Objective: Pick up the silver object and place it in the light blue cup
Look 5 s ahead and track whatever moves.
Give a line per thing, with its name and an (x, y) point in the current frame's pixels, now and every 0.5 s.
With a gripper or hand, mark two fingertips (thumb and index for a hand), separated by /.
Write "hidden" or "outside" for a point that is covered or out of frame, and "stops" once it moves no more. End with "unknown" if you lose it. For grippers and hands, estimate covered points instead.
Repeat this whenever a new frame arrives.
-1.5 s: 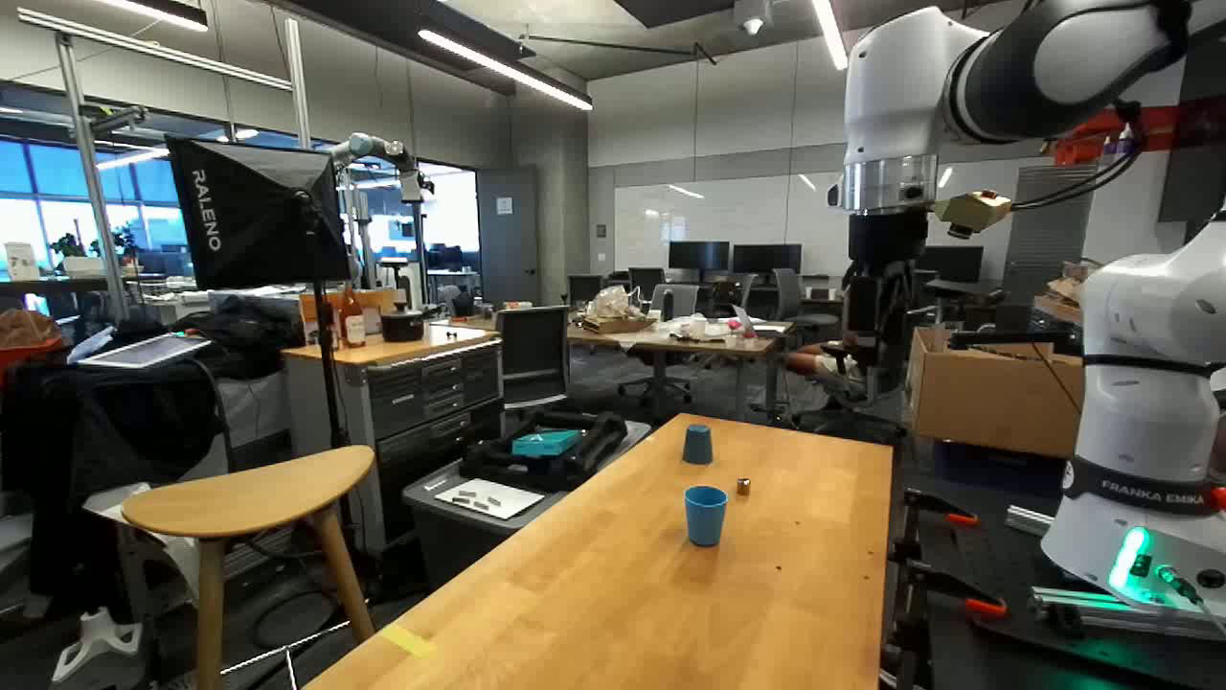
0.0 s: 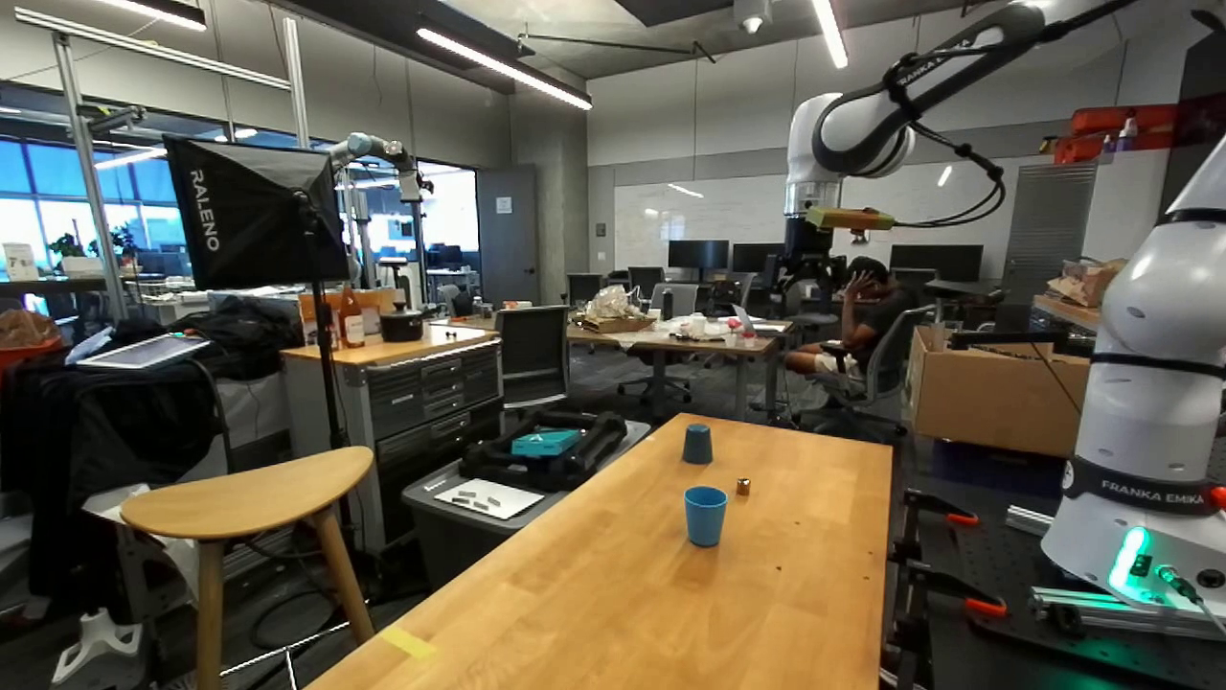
small silver object: (743, 487) (743, 487) (743, 487) (743, 487) (743, 487) (743, 487) (739, 480) (725, 446) (715, 415) (704, 442) (695, 460)
operator's hand: outside outside outside (1057, 450)/(1045, 458) (1055, 460)/(1043, 468) (1054, 468)/(1041, 476) (1068, 430)/(1056, 437) (1083, 379)/(1072, 386) (1068, 395)/(1053, 401) (1042, 412)/(1022, 415) (1036, 429)/(1012, 434)
gripper: (823, 314)/(782, 316) (805, 347)/(760, 346) (779, 403)/(736, 399) (773, 446)/(731, 444) (775, 470)/(733, 469) (770, 482)/(733, 483) (754, 489)/(740, 489) (725, 450)/(711, 448) (730, 420)/(715, 417) (723, 456)/(707, 455) (703, 469)/(687, 467)

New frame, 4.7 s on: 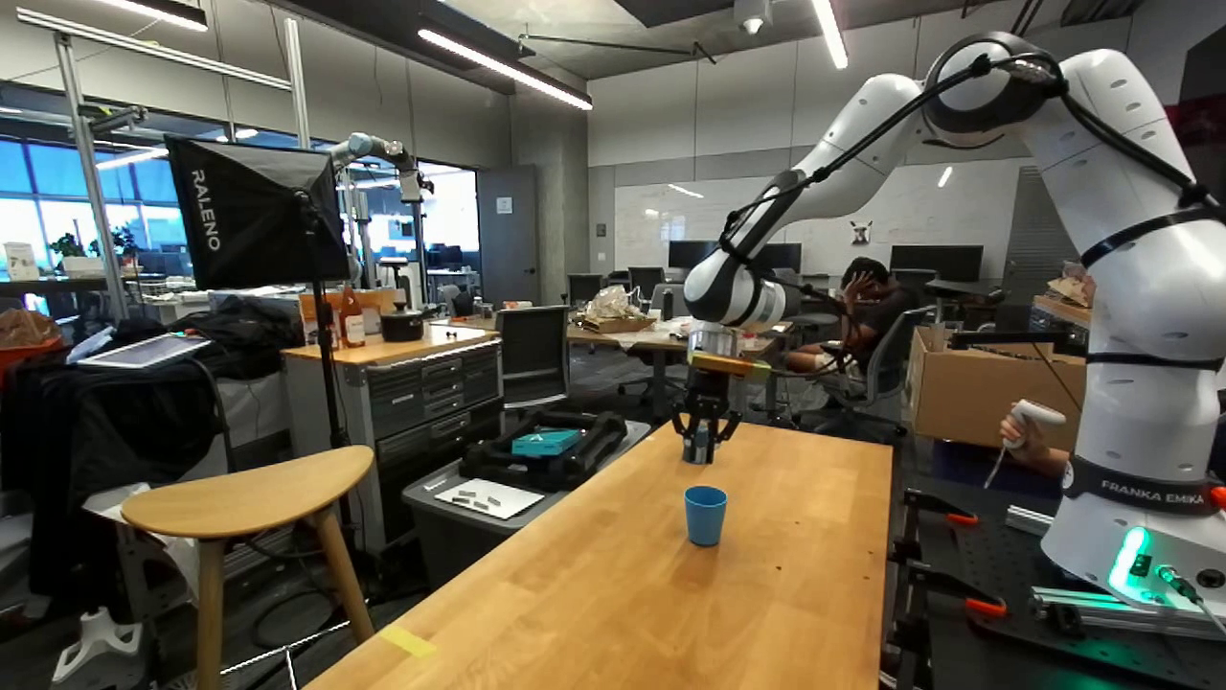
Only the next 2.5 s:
operator's hand: (1031, 420)/(1008, 422) (1039, 436)/(1015, 442) (1037, 434)/(1014, 439) (1045, 400)/(1023, 404) (1064, 351)/(1043, 355) (1082, 302)/(1062, 306)
gripper: (709, 463)/(694, 461) (707, 480)/(692, 478) (719, 499)/(703, 499) (720, 488)/(684, 486) (733, 413)/(688, 412) (788, 319)/(752, 329)

